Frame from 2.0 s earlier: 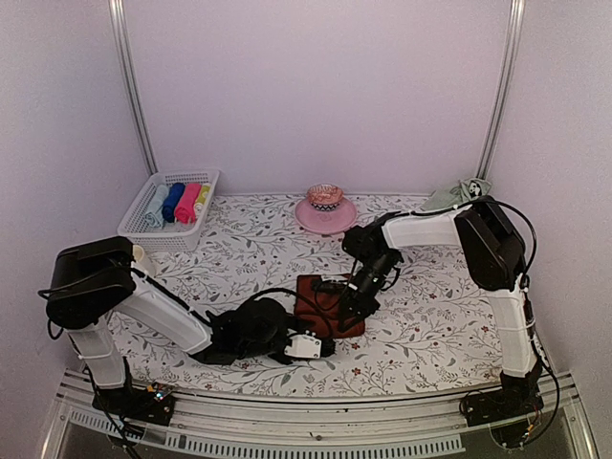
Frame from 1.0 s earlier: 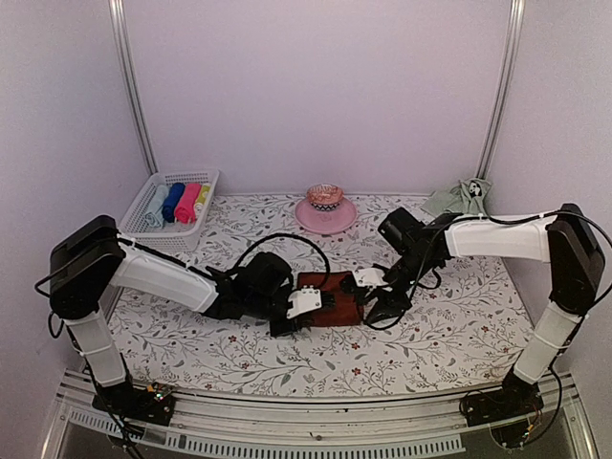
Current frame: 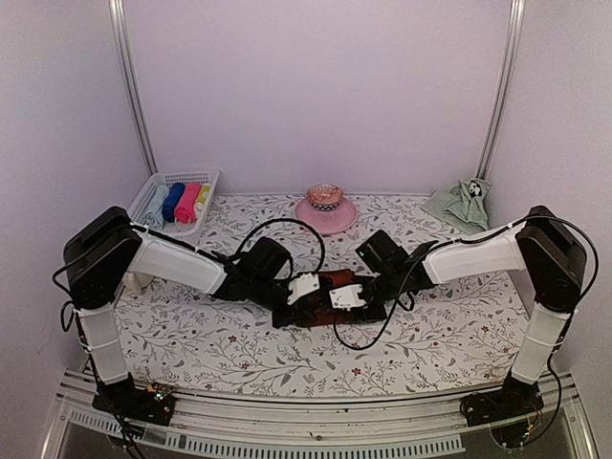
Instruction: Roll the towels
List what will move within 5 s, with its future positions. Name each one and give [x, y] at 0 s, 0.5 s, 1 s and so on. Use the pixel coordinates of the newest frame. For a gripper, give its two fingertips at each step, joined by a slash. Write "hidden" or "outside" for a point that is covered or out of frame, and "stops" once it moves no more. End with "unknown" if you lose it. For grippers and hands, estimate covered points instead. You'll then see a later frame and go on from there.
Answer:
dark red towel: [327, 298] [330, 302] [332, 305] [336, 307] [340, 309] [347, 309] [352, 305] stops
robot's left gripper: [314, 317]/[314, 320] [297, 303]/[302, 326] [311, 310]/[313, 339] [319, 315]/[319, 342] [328, 318]/[327, 332] [333, 318]/[333, 330] [336, 308]/[337, 320] [337, 305]/[340, 318] [336, 305]/[339, 317] [319, 298]/[326, 321] [308, 280]/[318, 308]
robot's right gripper: [346, 321]/[343, 306] [343, 314]/[342, 309] [345, 324]/[344, 320] [350, 323]/[349, 320] [354, 325]/[352, 321] [365, 311]/[361, 300] [387, 307]/[379, 285] [381, 321]/[372, 297] [370, 323]/[363, 301] [363, 309]/[361, 301] [364, 311]/[361, 304]

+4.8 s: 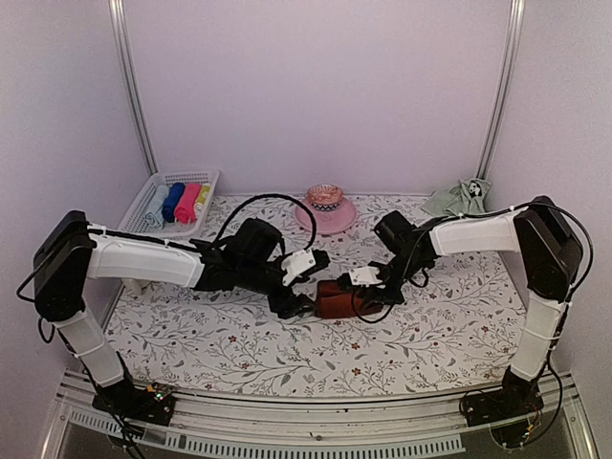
dark red towel: [349, 298] [354, 311] [357, 313] [357, 313] [357, 313] [357, 313] [357, 311] [355, 297] [358, 288] [360, 282] [356, 280]
robot's left gripper: [308, 282]/[317, 309] [316, 279]/[328, 305] [340, 285]/[349, 306] [345, 305]/[348, 322] [348, 310]/[351, 324] [350, 318]/[350, 318] [346, 315]/[346, 316] [346, 300]/[346, 300] [353, 289]/[353, 289] [354, 282]/[354, 282] [351, 280]/[351, 280]
robot's right gripper: [362, 310]/[360, 303] [371, 318]/[367, 312] [376, 318]/[371, 312] [375, 319]/[369, 312] [375, 319]/[369, 312] [377, 322]/[367, 309] [393, 305]/[385, 285] [397, 285]/[396, 260] [402, 247]/[416, 227] [383, 261]/[390, 257] [365, 266]/[368, 264]

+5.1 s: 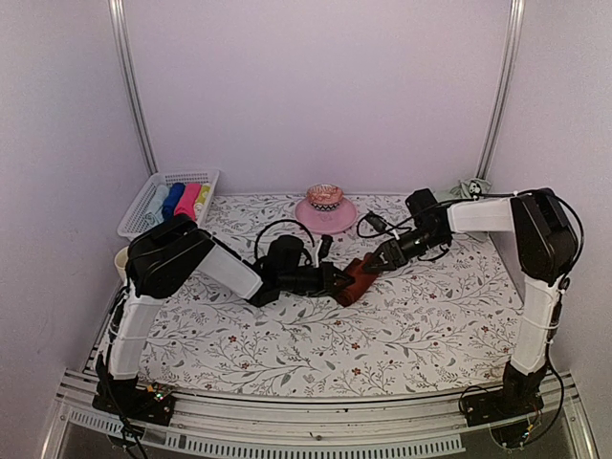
dark red towel: [356, 280] [354, 279] [351, 279] [351, 279] [351, 279] [351, 279] [346, 279] [340, 280] [320, 272] [247, 234] [175, 196]
robot's left gripper: [351, 280]/[351, 280] [348, 278]/[348, 278] [334, 276]/[344, 274] [325, 273]/[347, 271] [330, 277]/[351, 275] [338, 281]/[357, 276] [341, 284]/[354, 282] [346, 285]/[348, 285] [320, 278]/[323, 278] [242, 220]/[245, 220] [171, 204]/[174, 203]
robot's right gripper: [365, 268]/[368, 266] [359, 271]/[363, 269] [355, 270]/[359, 268] [354, 270]/[358, 268] [354, 270]/[358, 268] [354, 271]/[358, 268] [354, 272]/[358, 269] [355, 270]/[361, 264] [378, 234]/[387, 221] [380, 239]/[390, 226] [381, 243]/[390, 231]

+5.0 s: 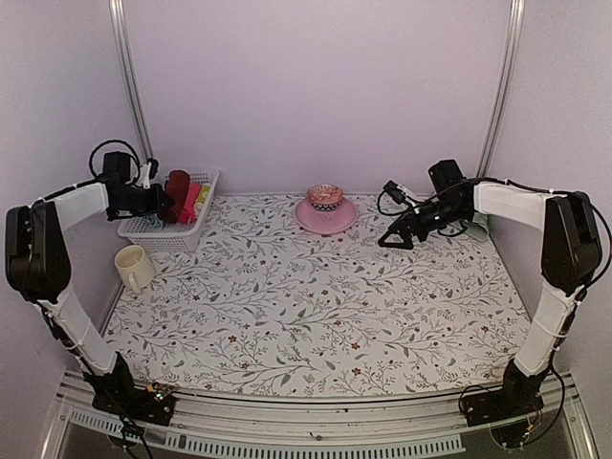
dark red towel: [174, 196] [181, 205] [189, 214] [193, 220] stops
robot's left gripper: [171, 204]/[174, 203] [178, 218]/[180, 217] [183, 229]/[185, 228] [192, 238]/[194, 237] [184, 241]/[195, 234] [176, 229]/[189, 223] [193, 211]/[198, 209] [193, 217]/[196, 216] [189, 221]/[198, 219] [177, 206]/[197, 202] [188, 191]/[216, 190]

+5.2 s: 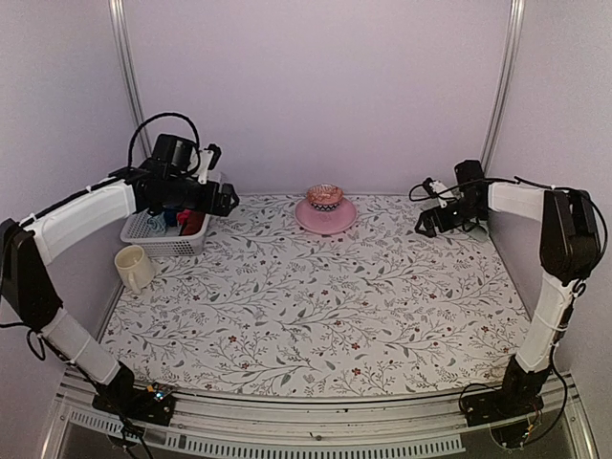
light green towel: [461, 205] [460, 210] [459, 212] [453, 214] [447, 217] [407, 222] [347, 269] [378, 304] [378, 304] [380, 304] [375, 299]
robot's left gripper: [207, 198]/[238, 203] [201, 224]/[233, 233] [199, 230]/[229, 242] [200, 231]/[230, 243] [197, 231]/[228, 243] [205, 222]/[231, 237] [263, 245]/[291, 269] [339, 289]/[362, 324] [403, 310]/[418, 347] [406, 332]/[415, 360] [403, 347]/[404, 349]
robot's right gripper: [417, 229]/[440, 221] [452, 202]/[478, 195] [455, 220]/[476, 210] [462, 221]/[471, 215] [459, 221]/[459, 220] [388, 167]/[388, 167] [383, 180]/[383, 180] [411, 245]/[411, 245] [418, 252]/[419, 250] stops

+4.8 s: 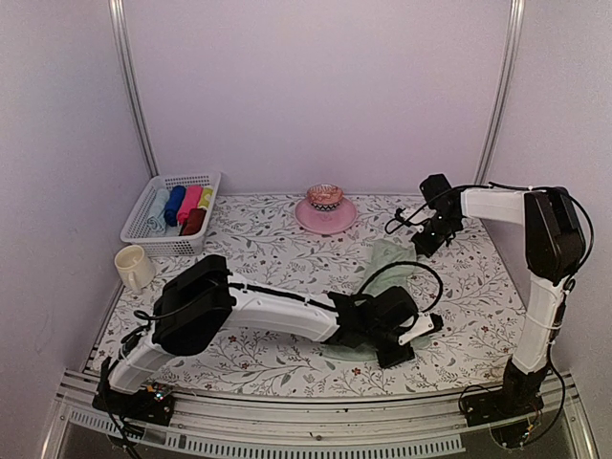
light green towel: [381, 304] [366, 292] [349, 284] [329, 287] [322, 294] stops
robot's left gripper: [406, 342]/[411, 358] [367, 346]/[367, 346] [292, 310]/[292, 310] [254, 303]/[262, 307] [242, 302]/[270, 314] [230, 319]/[250, 317] [248, 314]/[264, 310] [251, 315]/[266, 310] [248, 315]/[260, 308] [251, 315]/[261, 306] [249, 308]/[262, 298]
robot's right gripper: [419, 251]/[421, 249] [413, 255]/[423, 246] [399, 253]/[410, 238] [388, 264]/[397, 249] [385, 268]/[395, 253] stops

